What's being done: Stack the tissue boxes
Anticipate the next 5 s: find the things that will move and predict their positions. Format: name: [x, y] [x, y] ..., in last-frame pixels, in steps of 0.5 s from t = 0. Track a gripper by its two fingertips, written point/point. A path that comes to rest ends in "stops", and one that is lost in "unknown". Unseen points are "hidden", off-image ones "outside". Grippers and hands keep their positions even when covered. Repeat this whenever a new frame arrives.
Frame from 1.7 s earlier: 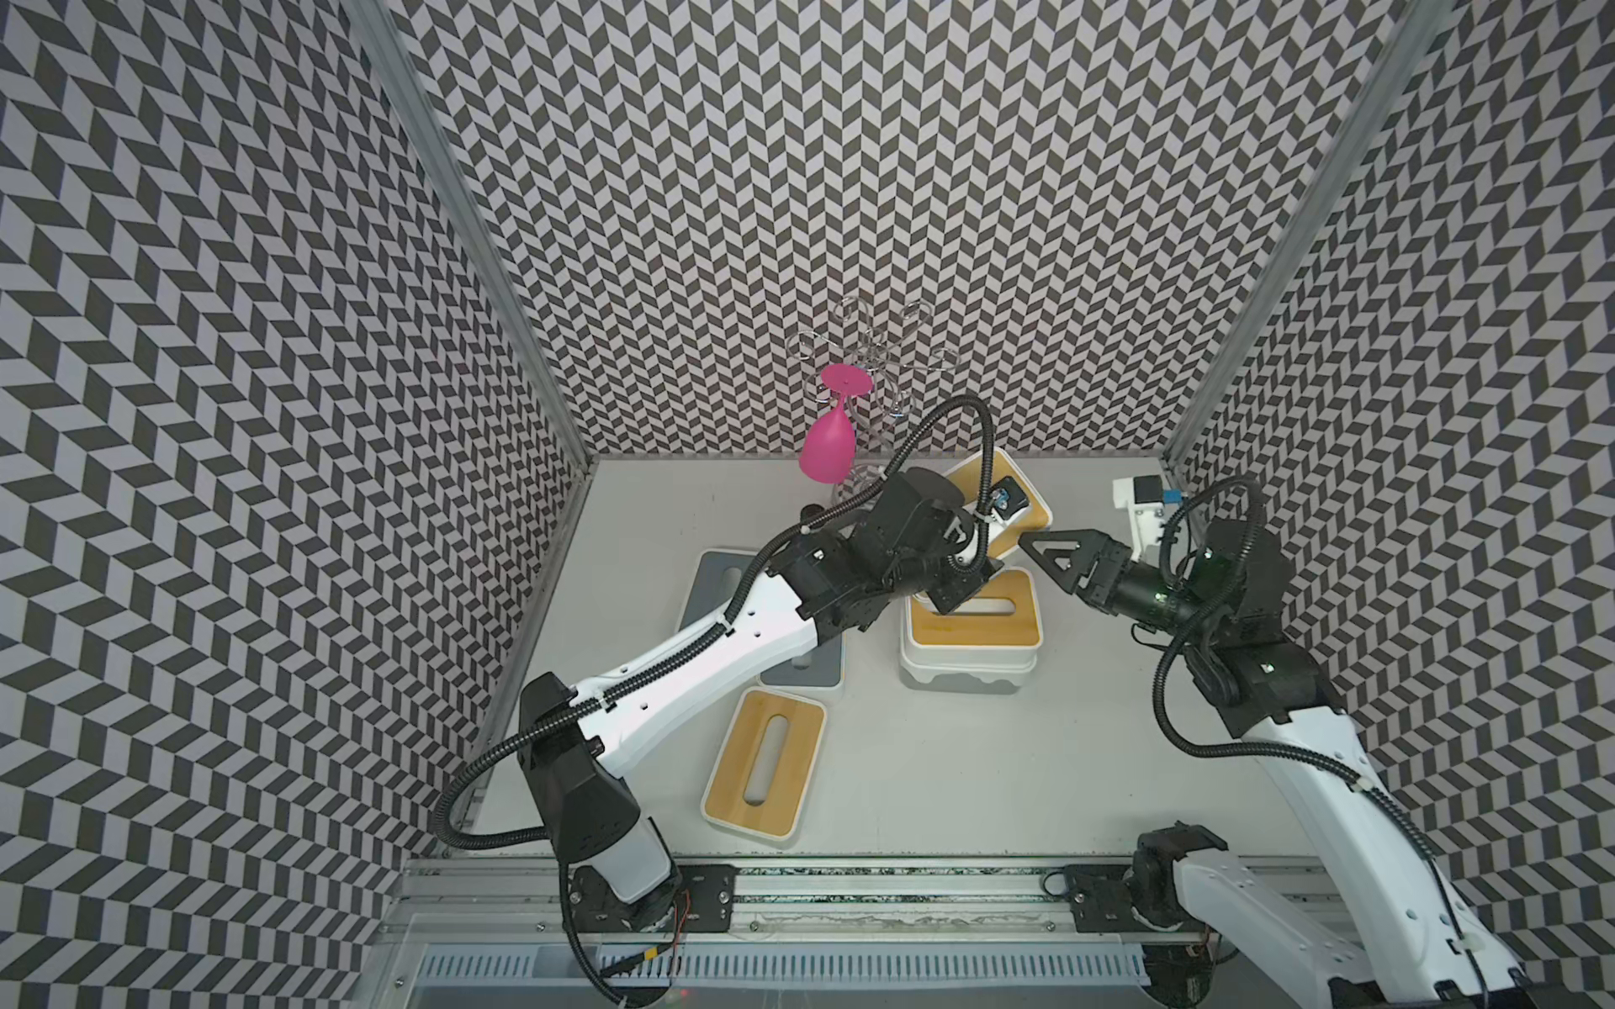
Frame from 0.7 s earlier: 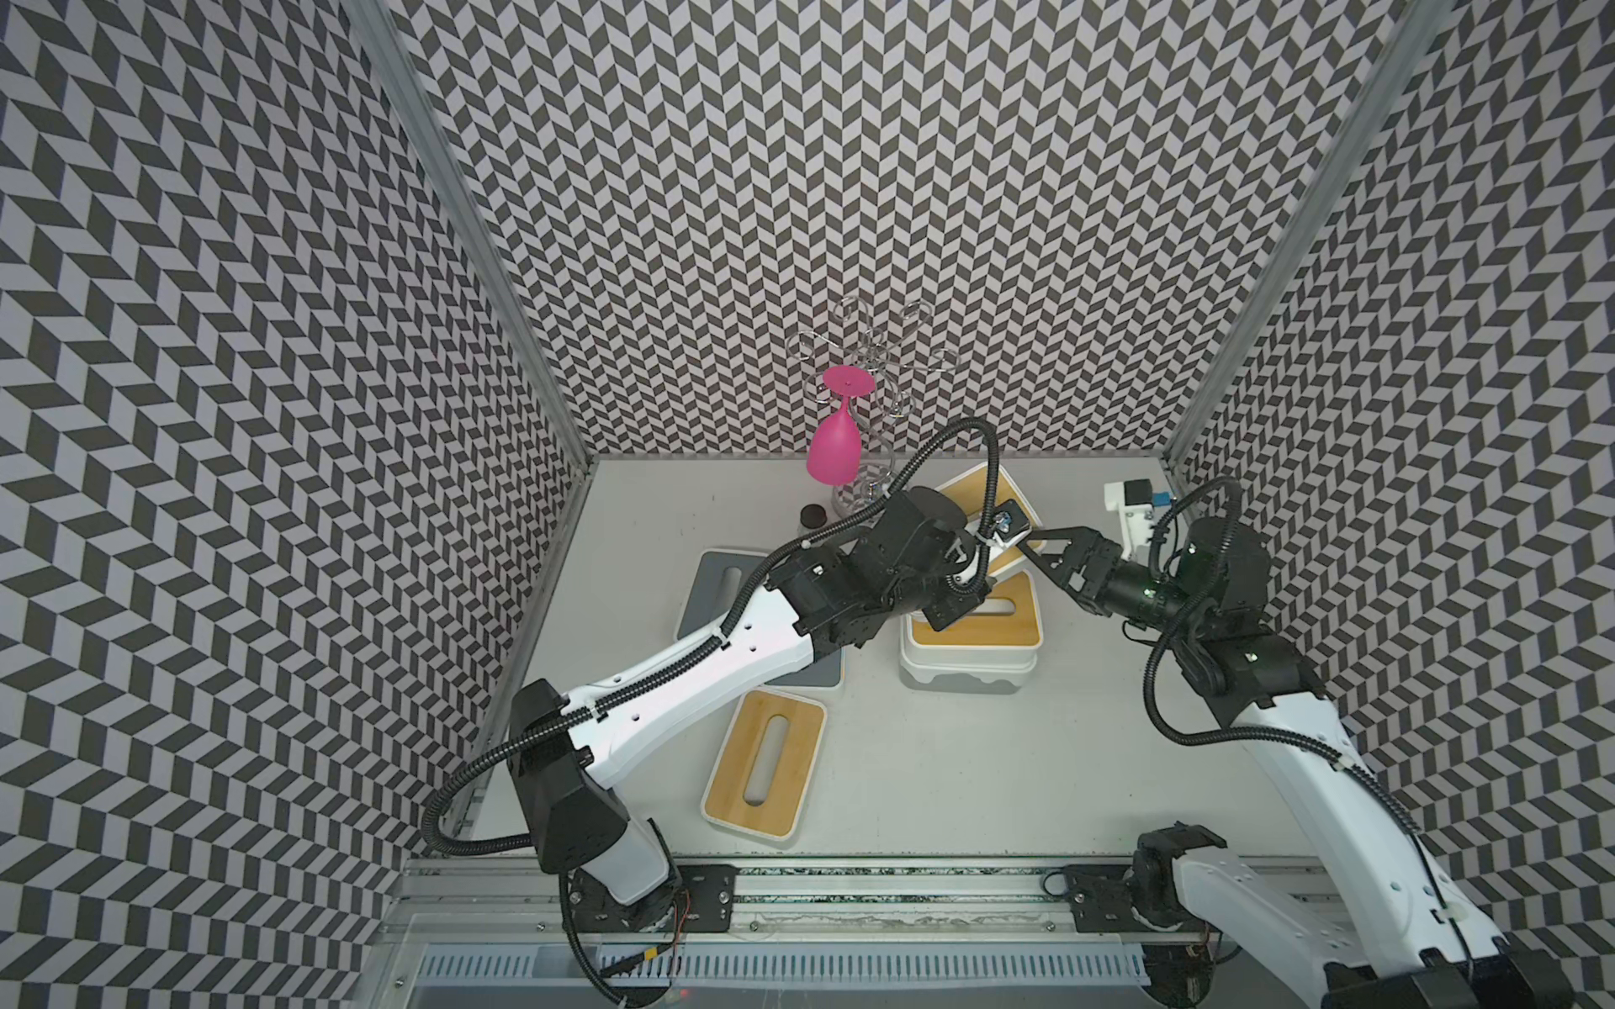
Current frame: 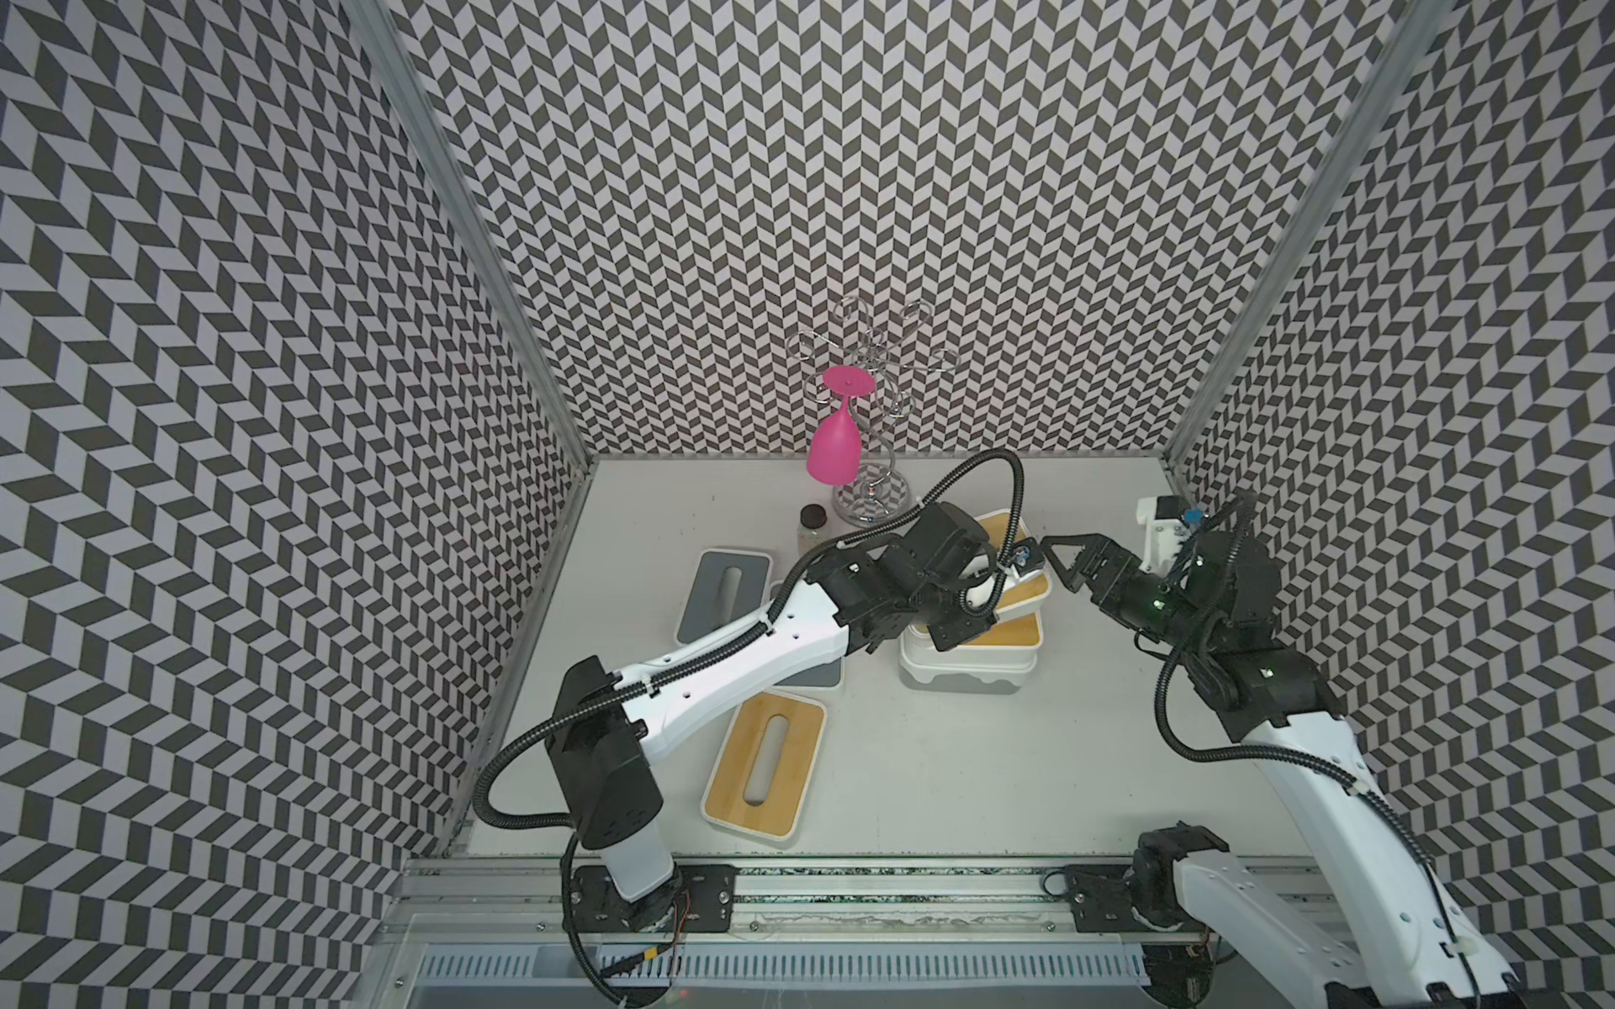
robot's left gripper: [977, 583]/[991, 614] [986, 583]/[998, 613] [989, 586]/[1000, 616] [993, 571]/[1009, 614] [988, 539]/[1016, 596] [859, 518]/[918, 536] [877, 554]/[929, 552] [906, 577]/[957, 577] [912, 569]/[964, 570] [914, 574]/[969, 576] [914, 584]/[971, 585]
robot's right gripper: [1044, 541]/[1081, 569] [1044, 555]/[1083, 585] [1045, 555]/[1084, 584] [1046, 553]/[1085, 582] [1037, 555]/[1075, 581] [1020, 557]/[1054, 579] [1015, 556]/[1048, 574] [1014, 562]/[1046, 580] [1016, 582]/[1049, 599] stops

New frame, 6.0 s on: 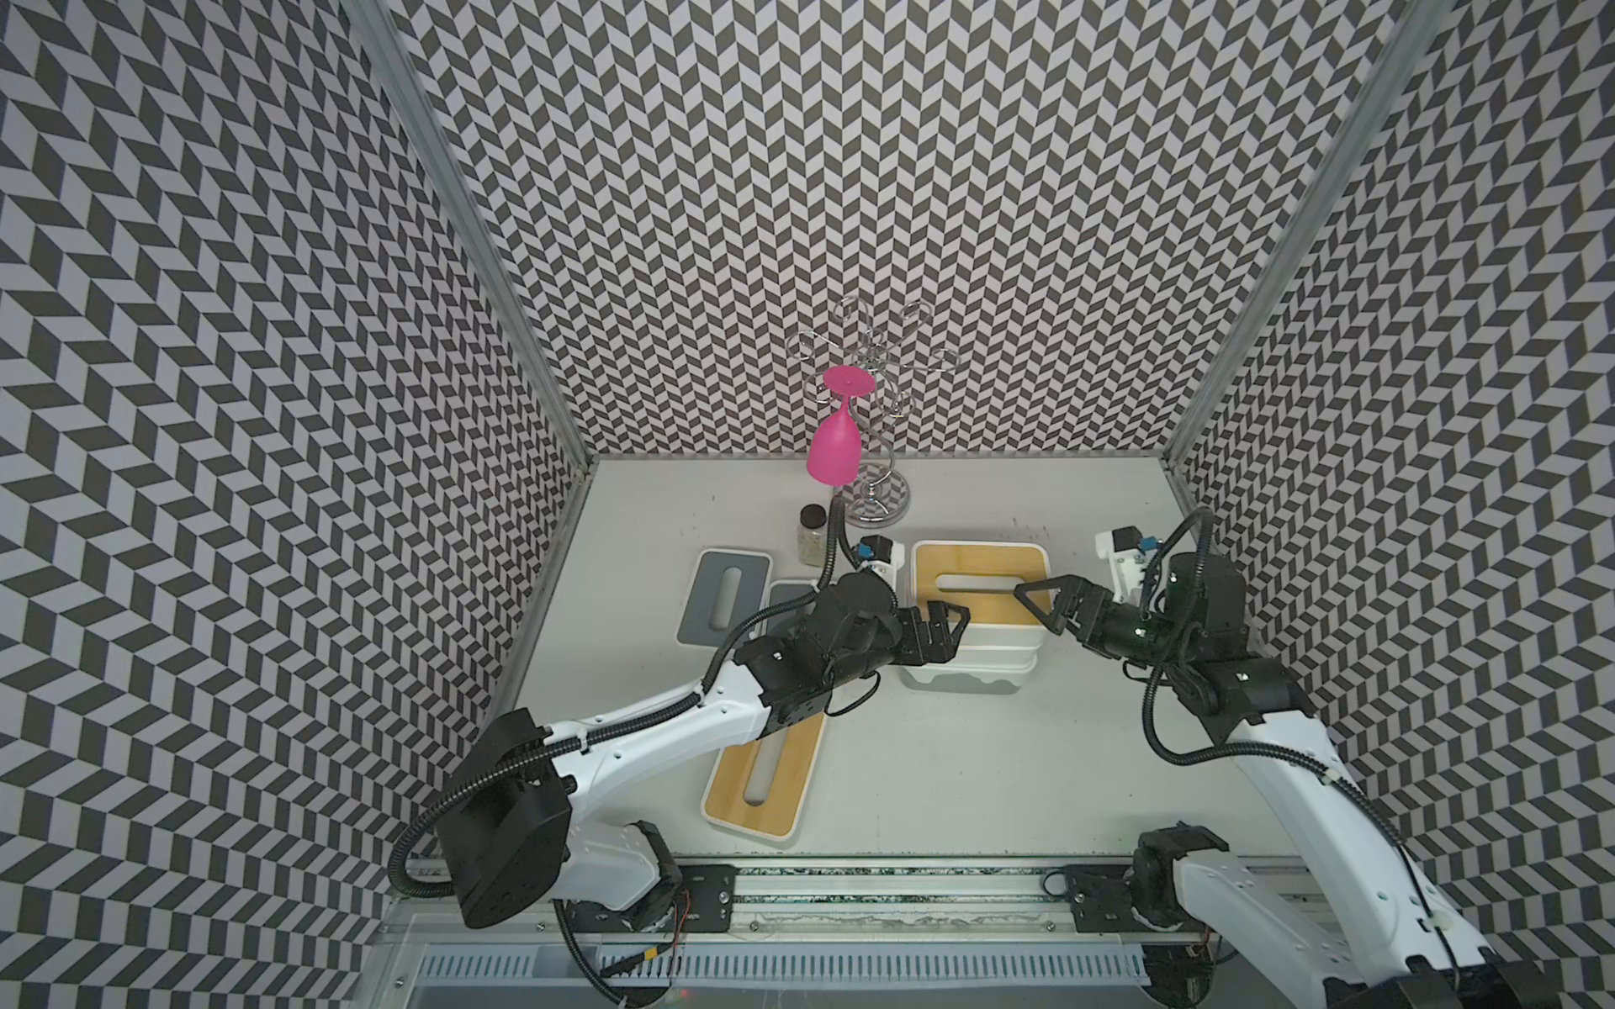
white tissue box with grey lid: [802, 638] [802, 638] [802, 638] [802, 638] [802, 638] [802, 638] [803, 637] [805, 633] [805, 606] [812, 566] [874, 512]
robot's left gripper: [914, 616]/[970, 617] [912, 618]/[968, 618] [882, 597]/[941, 596] [786, 575]/[846, 567] [807, 609]/[858, 606] [815, 632]/[859, 631] [822, 627]/[849, 627] [822, 622]/[848, 623] [823, 598]/[850, 597] [818, 564]/[847, 564] [878, 492]/[909, 507]
robot's right gripper: [1015, 591]/[1048, 609] [1014, 591]/[1048, 609] [1022, 569]/[1060, 586] [1015, 528]/[1041, 534] [932, 558]/[949, 555] [919, 552]/[937, 550] [933, 524]/[954, 524] [940, 504]/[962, 505] [945, 506]/[965, 506] [948, 521]/[964, 515] [989, 520]/[1022, 519]

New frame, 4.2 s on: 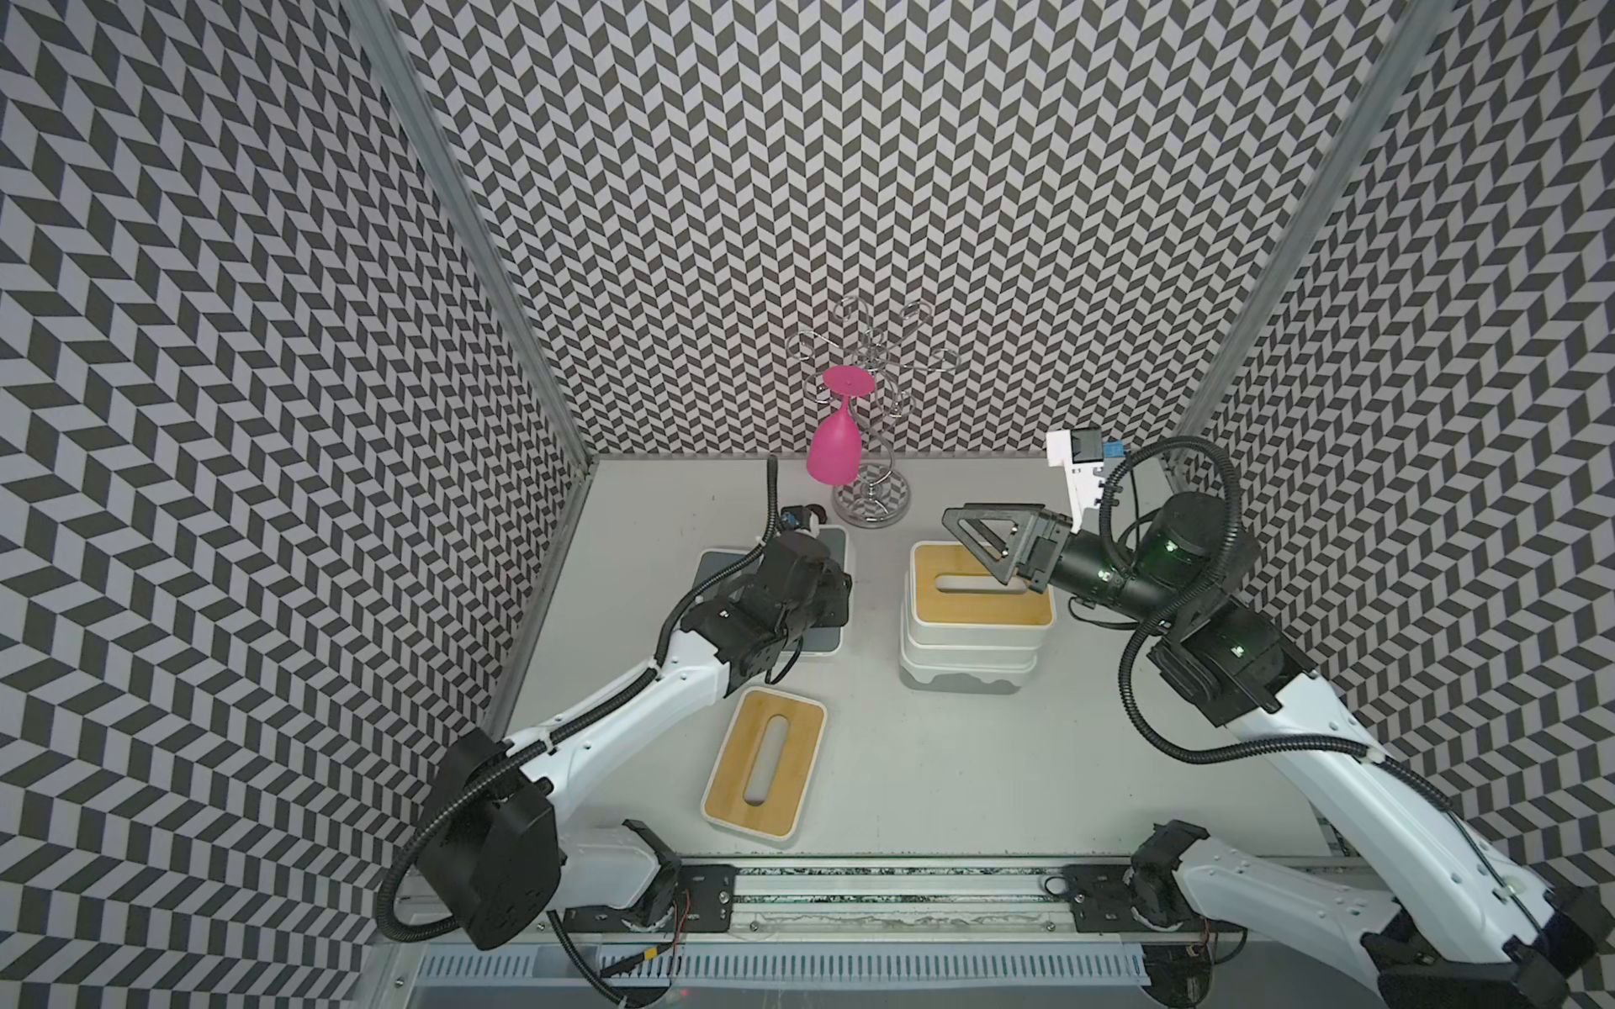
white tissue box with grey lid: [805, 593] [831, 542] [911, 487] [961, 529] [985, 545] stops
robot's left gripper: [819, 582]/[846, 581] [830, 529]/[860, 533] [925, 488]/[954, 509] [976, 524]/[996, 551] [1003, 547]/[1020, 575] [1002, 553]/[1019, 580] [1001, 554]/[1023, 590] [1006, 551]/[1031, 594] [989, 505]/[1025, 552] [868, 503]/[922, 521] [847, 543]/[898, 544]
robot's right gripper: [946, 514]/[962, 511] [962, 524]/[983, 519] [1017, 516]/[1058, 523] [1052, 535]/[1102, 553] [1058, 556]/[1111, 577] [1059, 557]/[1111, 578] [1057, 559]/[1108, 580] [1058, 559]/[1109, 580] [1057, 551]/[1109, 571] [1034, 520]/[1088, 538] [1043, 496]/[1092, 517]

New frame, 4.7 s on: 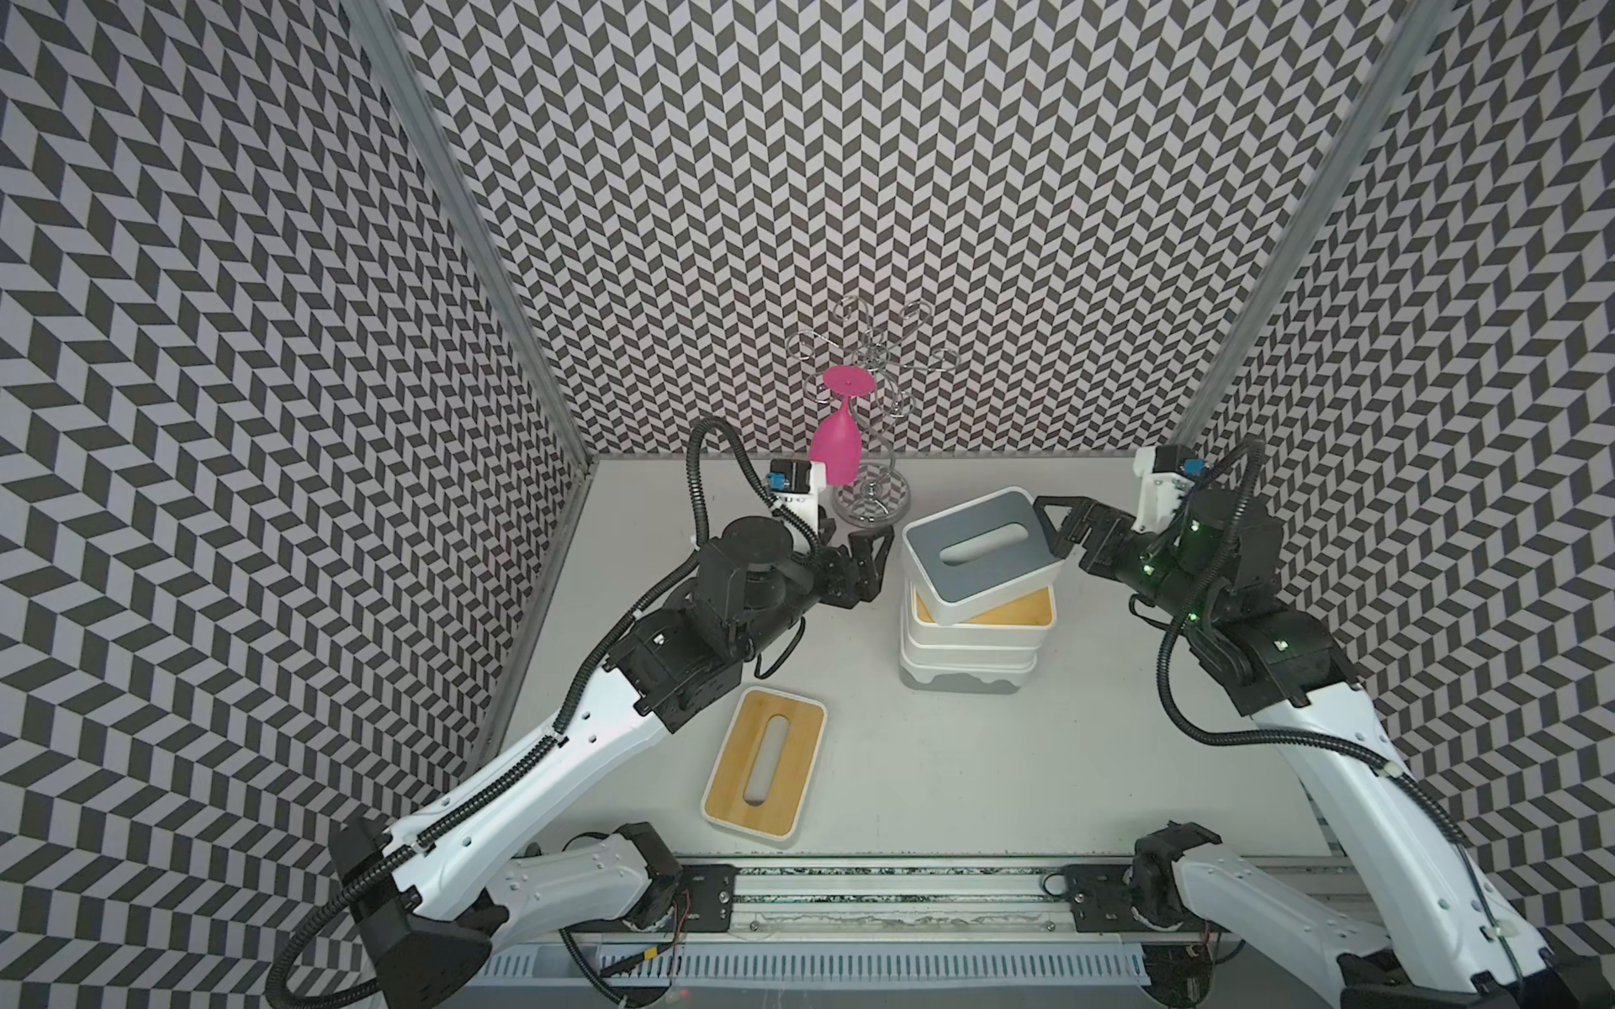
robot's left gripper: [837, 524]/[892, 531] [871, 547]/[919, 548] [907, 564]/[952, 565] [912, 559]/[957, 560] [918, 551]/[965, 551] [917, 553]/[965, 554] [916, 557]/[964, 558] [918, 567]/[967, 570] [917, 577]/[966, 579] stops
robot's right gripper: [1038, 501]/[1091, 519] [1037, 499]/[1082, 518] [1019, 523]/[1058, 540] [1021, 540]/[1058, 553] [1024, 560]/[1061, 572] stops

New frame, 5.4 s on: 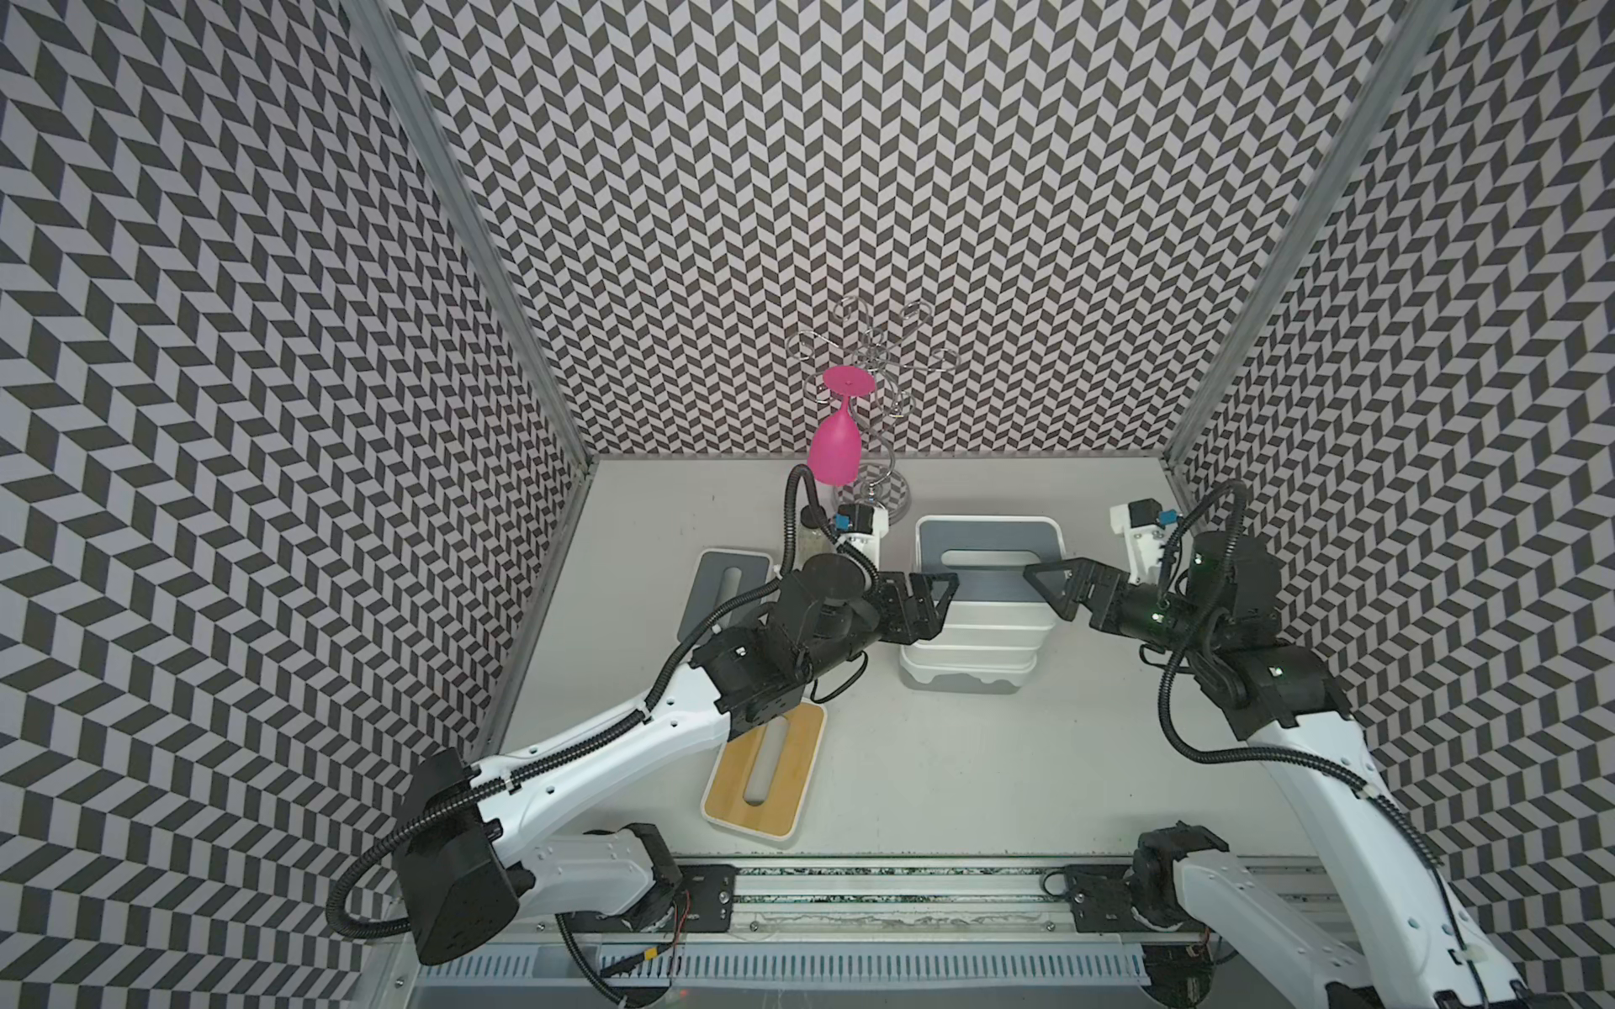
white tissue box with grey lid: [727, 598] [727, 598] [727, 598] [727, 598] [727, 598] [727, 596] [727, 591] [728, 576] [754, 529] [853, 532] [918, 540]
robot's left gripper: [906, 577]/[956, 579] [837, 568]/[890, 565] [742, 565]/[793, 550] [722, 586]/[771, 570] [730, 602]/[774, 589] [734, 598]/[766, 591] [729, 596]/[755, 591] [727, 568]/[754, 562] [757, 512]/[789, 511] [868, 533]/[900, 551] [932, 556]/[960, 585]
robot's right gripper: [1025, 571]/[1064, 582] [1040, 543]/[1079, 551] [966, 529]/[993, 524] [894, 529]/[918, 523] [876, 528]/[901, 523] [878, 525]/[904, 521] [881, 523]/[909, 520] [893, 522]/[923, 520] [914, 540]/[950, 540] [935, 541]/[968, 545] [959, 522]/[988, 532]

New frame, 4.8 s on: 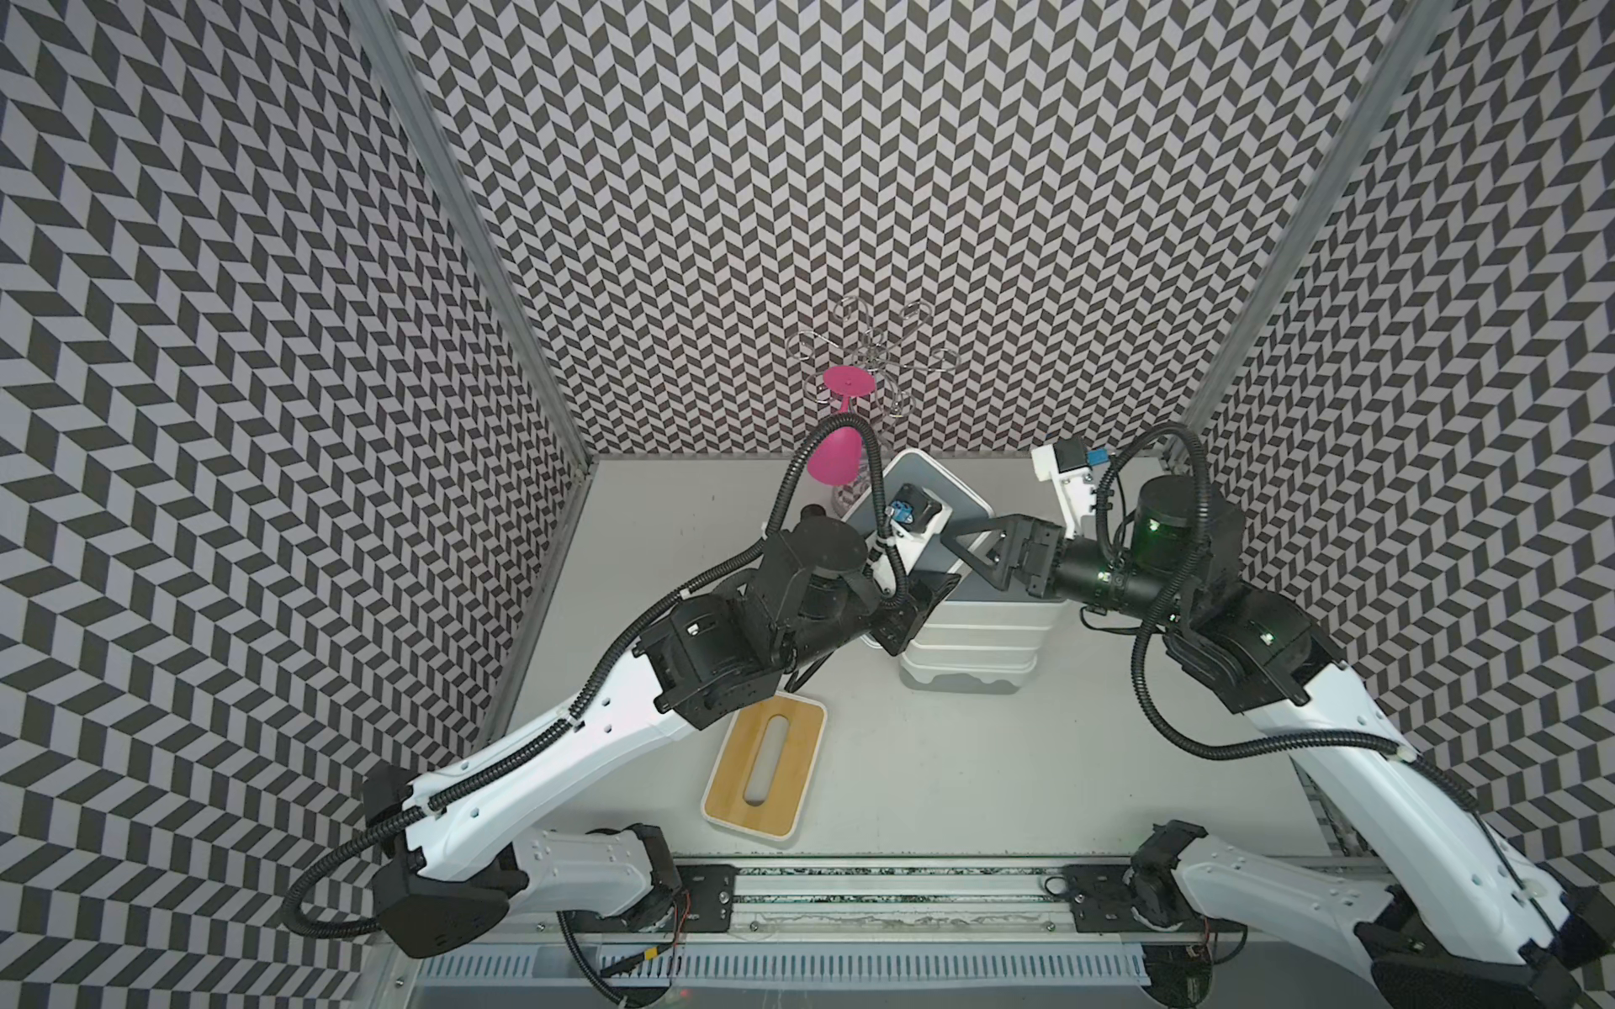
white tissue box with grey lid: [913, 540] [926, 540] [937, 540] [943, 535] [958, 526] [986, 522] [998, 518] [1002, 524] stops
robot's left gripper: [923, 549]/[952, 576] [932, 553]/[961, 583] [940, 553]/[968, 583] [935, 521]/[986, 575] [842, 457]/[919, 499] [834, 486]/[899, 499] [862, 508]/[919, 513] [884, 519]/[939, 521] [914, 521]/[969, 524] stops
robot's right gripper: [945, 533]/[977, 541] [964, 531]/[985, 539] [966, 537]/[979, 542] [980, 532]/[990, 536] [1009, 521]/[1017, 529] [1037, 521]/[1043, 538] [1048, 518]/[1050, 541] [1050, 525]/[1051, 550] stops

